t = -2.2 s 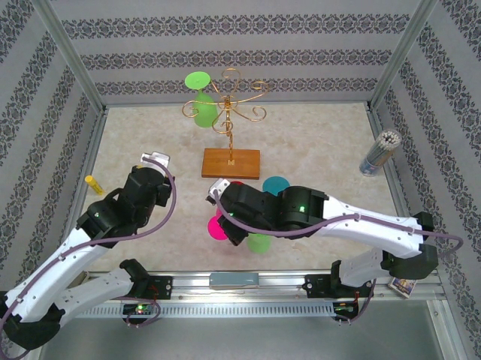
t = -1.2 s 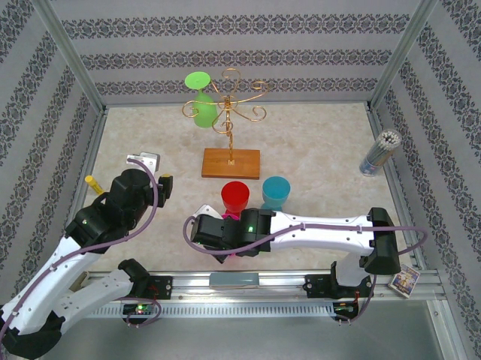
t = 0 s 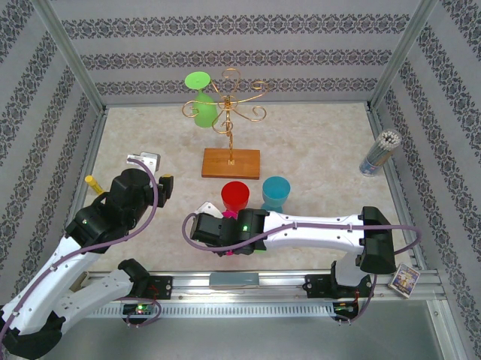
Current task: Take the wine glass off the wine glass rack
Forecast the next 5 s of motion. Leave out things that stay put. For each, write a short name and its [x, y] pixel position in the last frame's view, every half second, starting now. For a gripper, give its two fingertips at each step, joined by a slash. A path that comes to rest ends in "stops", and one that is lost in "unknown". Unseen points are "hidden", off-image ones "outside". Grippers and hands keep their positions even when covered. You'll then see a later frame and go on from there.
robot's left gripper: [147, 172]/[167, 176] [148, 172]/[168, 176] [151, 153]/[170, 154] [158, 110]/[169, 102] [172, 86]/[179, 76] [177, 88]/[183, 79] [185, 83]/[189, 75] [187, 82]/[190, 76] [188, 83]/[191, 79] [190, 82]/[191, 80] [191, 78]/[191, 78]
robot's right gripper: [215, 238]/[222, 231] [208, 233]/[221, 222] [228, 194]/[243, 184] [233, 176]/[249, 167] [226, 161]/[241, 152] stops

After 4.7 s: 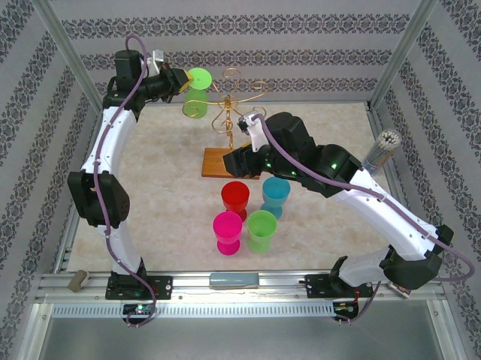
green plastic wine glass: [196, 96] [199, 97] [203, 95] [206, 95] [208, 98] [205, 102] [194, 104] [173, 114] [148, 134] [140, 145] [137, 146]
robot's left gripper: [191, 79]/[191, 78] [192, 78]/[192, 78] [193, 75]/[193, 74] [197, 75]/[197, 75] [198, 80]/[198, 80] [197, 82]/[197, 82] [181, 86]/[181, 86] [160, 93]/[160, 92] [151, 123]/[151, 123] [147, 141]/[148, 141] [151, 148]/[152, 148]
robot's right gripper: [225, 158]/[241, 150] [225, 158]/[241, 150] [225, 158]/[241, 150] [225, 158]/[241, 150] [225, 157]/[240, 150] [224, 157]/[239, 150] [223, 157]/[238, 149] [222, 157]/[237, 150] [219, 159]/[233, 152] [223, 165]/[237, 157] [222, 168]/[235, 159]

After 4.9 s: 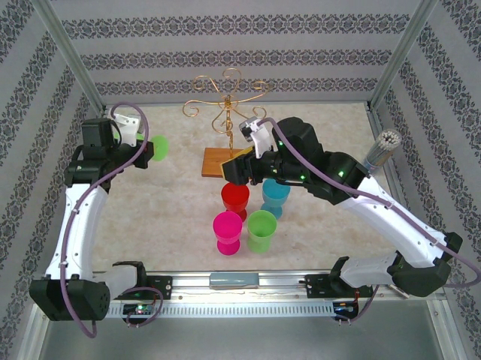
green plastic wine glass: [138, 144] [133, 153] [129, 162] [130, 168] [136, 169] [143, 170] [156, 170] [158, 169] [159, 168] [162, 169] [165, 165]
robot's left gripper: [152, 146]/[153, 146] [153, 162]/[153, 162] [151, 180]/[151, 180] [150, 199]/[150, 199] [152, 206]/[152, 207] [150, 205]/[150, 205] [156, 204]/[156, 204] [159, 202]/[159, 202] [159, 202]/[159, 202] [160, 201]/[159, 203] [161, 199]/[158, 204]
robot's right gripper: [222, 167]/[235, 159] [228, 159]/[241, 153] [227, 145]/[238, 143] [218, 146]/[229, 143] [214, 149]/[225, 145] [188, 164]/[199, 155] [162, 165]/[174, 151] [155, 170]/[166, 156] [157, 168]/[162, 161] [158, 167]/[158, 166] [160, 164]/[160, 164]

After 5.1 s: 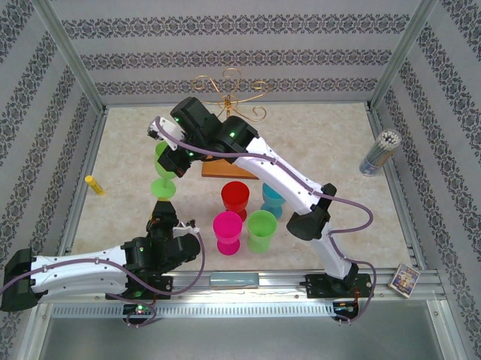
green plastic wine glass: [166, 164] [176, 152] [190, 157] [197, 173] [201, 192] [201, 194] [201, 196] [202, 197] stops
robot's left gripper: [161, 198]/[158, 204] [157, 199]/[154, 205] [150, 201]/[147, 207] [147, 201]/[145, 207] stops
robot's right gripper: [161, 163]/[162, 163] [169, 150]/[169, 150] [180, 163]/[180, 162] [186, 175]/[186, 175] [191, 191]/[191, 191] [190, 193]/[190, 193] [190, 194]/[191, 194] [192, 196]/[192, 196] [193, 198]/[194, 198] [191, 201]/[197, 196] [189, 199]/[200, 189]

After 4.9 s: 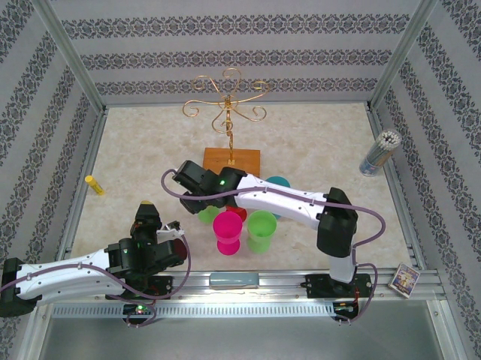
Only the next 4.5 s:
robot's left gripper: [146, 202]/[143, 208] [150, 197]/[148, 204] [155, 161]/[167, 173] [136, 147]/[157, 151] [130, 153]/[157, 148] [128, 162]/[156, 157] [131, 171]/[158, 168] [138, 172]/[163, 170] [138, 170]/[163, 168] [141, 169]/[166, 169]
robot's right gripper: [189, 201]/[200, 192] [188, 190]/[202, 179] [232, 170]/[250, 160] [286, 158]/[305, 155] [313, 161]/[341, 165] [317, 167]/[343, 171] [319, 165]/[345, 168] [315, 161]/[340, 163] stops

